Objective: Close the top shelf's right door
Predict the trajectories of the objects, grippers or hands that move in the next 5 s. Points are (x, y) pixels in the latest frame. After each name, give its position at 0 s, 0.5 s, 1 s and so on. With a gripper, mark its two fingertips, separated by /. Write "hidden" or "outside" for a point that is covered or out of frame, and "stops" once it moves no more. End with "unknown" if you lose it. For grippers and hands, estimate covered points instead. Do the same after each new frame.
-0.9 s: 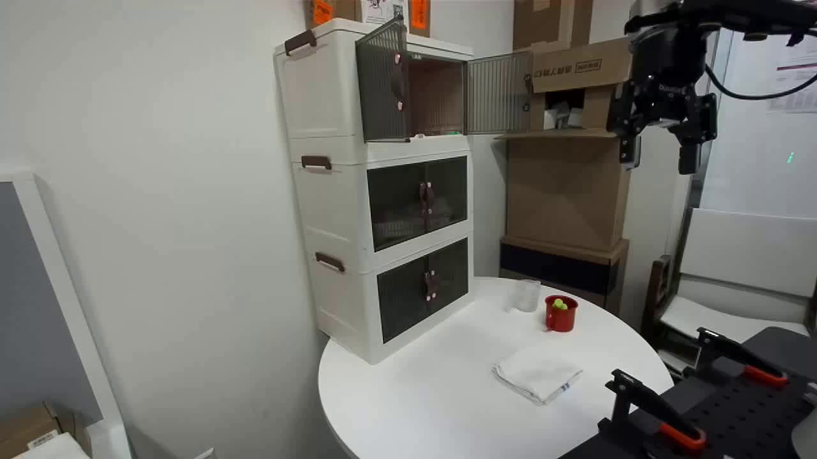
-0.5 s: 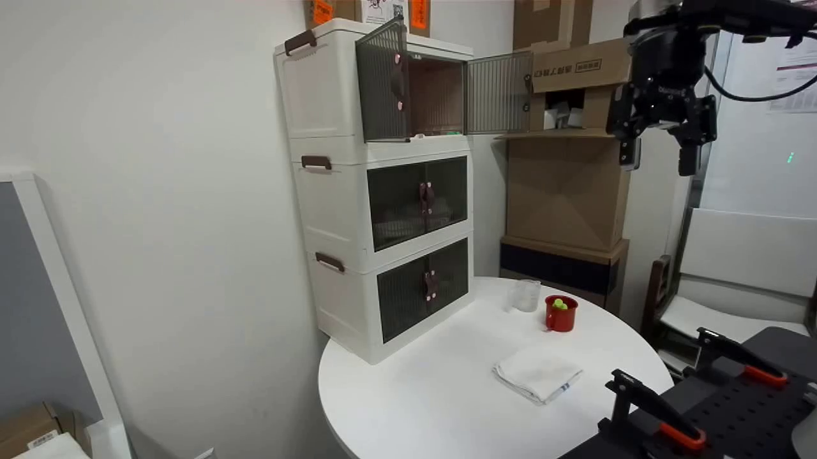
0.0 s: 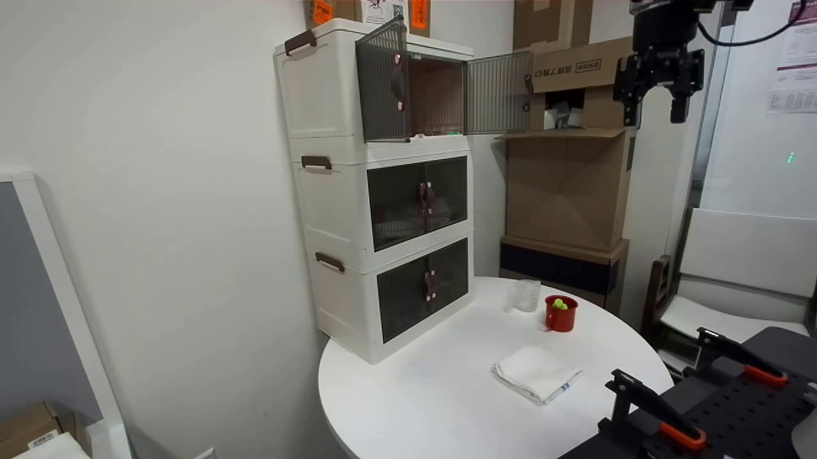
smoky ribbed cabinet door: (499, 93) (499, 93) (499, 93) (499, 93) (499, 93) (485, 93) (466, 93) (454, 94) (442, 96) stops
gripper: (675, 121)/(633, 129) (613, 80)/(582, 88) (563, 66)/(539, 71) (545, 54)/(524, 60) (523, 66)/(506, 69) (495, 66)/(484, 59) (466, 65)/(458, 53) (449, 81)/(434, 72) (443, 99)/(428, 93) (446, 96)/(430, 89) (449, 111)/(434, 100)

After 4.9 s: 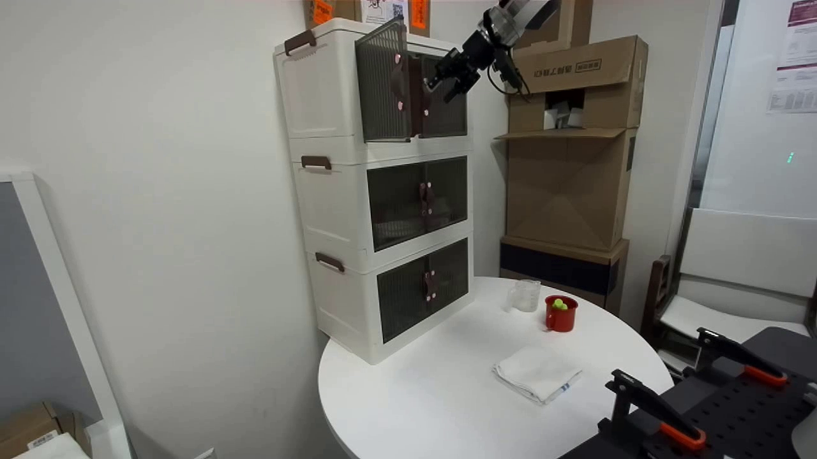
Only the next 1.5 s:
gripper: (445, 102)/(430, 92) (475, 131)/(459, 120) (528, 159)/(509, 154) (598, 163)/(569, 165)

